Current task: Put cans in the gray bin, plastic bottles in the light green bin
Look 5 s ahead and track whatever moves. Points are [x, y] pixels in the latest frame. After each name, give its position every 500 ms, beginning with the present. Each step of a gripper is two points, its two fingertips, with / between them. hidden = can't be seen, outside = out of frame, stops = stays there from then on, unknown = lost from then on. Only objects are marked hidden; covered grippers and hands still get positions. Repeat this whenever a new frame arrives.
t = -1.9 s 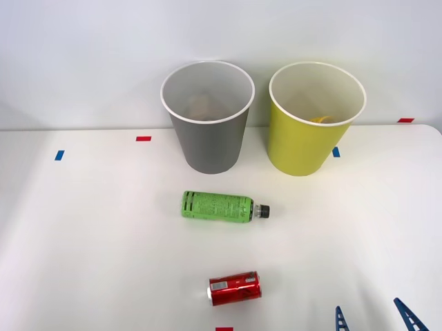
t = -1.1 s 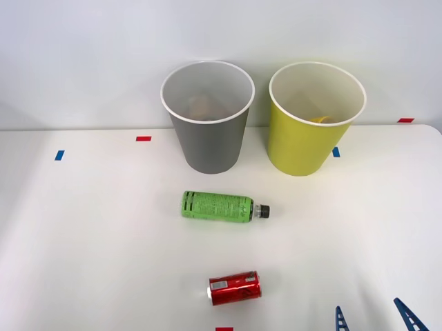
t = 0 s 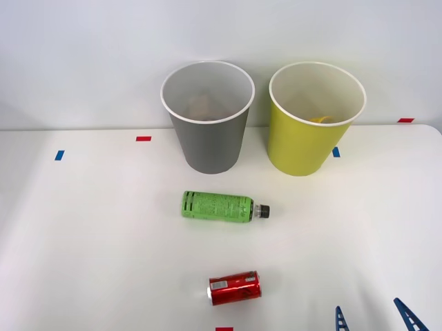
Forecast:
robot's right gripper: [341, 310]/[395, 303] [341, 310]/[395, 303] [341, 310]/[395, 303] [341, 312]/[393, 306] [339, 294]/[389, 285] [328, 271]/[372, 262] [318, 285]/[354, 269] [302, 286]/[333, 263] [313, 303]/[334, 269] [295, 321]/[306, 277] outside/[269, 281]

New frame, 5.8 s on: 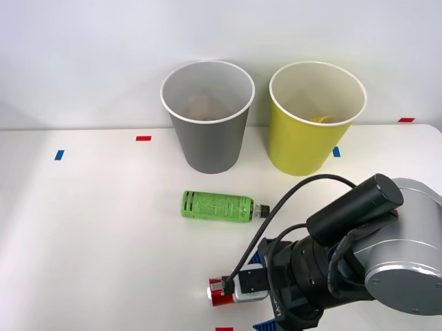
red soda can: [234, 288] [234, 288] [234, 288] [234, 288] [234, 288] [236, 287] [234, 281] [218, 257] [209, 212] [206, 162] [211, 109]
robot's right gripper: [257, 324]/[248, 276] [245, 326]/[236, 278] [237, 319]/[229, 275] [233, 319]/[225, 276] [227, 316]/[220, 275] [225, 301]/[222, 282] [224, 285]/[224, 285] [206, 260]/[206, 259] [194, 215]/[194, 214] [189, 157]/[189, 156] [198, 98]/[199, 98]

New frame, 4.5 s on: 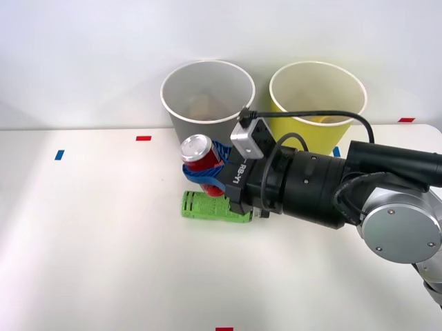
red soda can: [206, 165] [211, 112] [209, 72] [200, 56] [198, 78] [205, 121] [216, 126] hidden hidden hidden hidden
robot's right gripper: [189, 161]/[189, 160] [198, 102]/[199, 101] [199, 57]/[200, 57] [191, 42]/[192, 42] [183, 40]/[191, 37] [166, 43]/[208, 28] [189, 58]/[234, 37] [242, 112]/[289, 92] [295, 161]/[343, 153] [333, 188]/[382, 188] [364, 211]/[416, 217]

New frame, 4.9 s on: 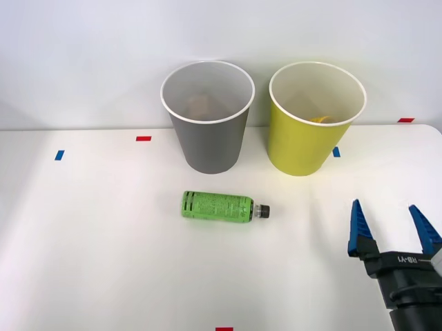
robot's right gripper: [359, 203]/[410, 208] [374, 225]/[429, 234] [375, 236]/[435, 246] [365, 238]/[421, 245] [347, 263]/[400, 262] [323, 296]/[374, 285] [317, 309]/[369, 300] stops

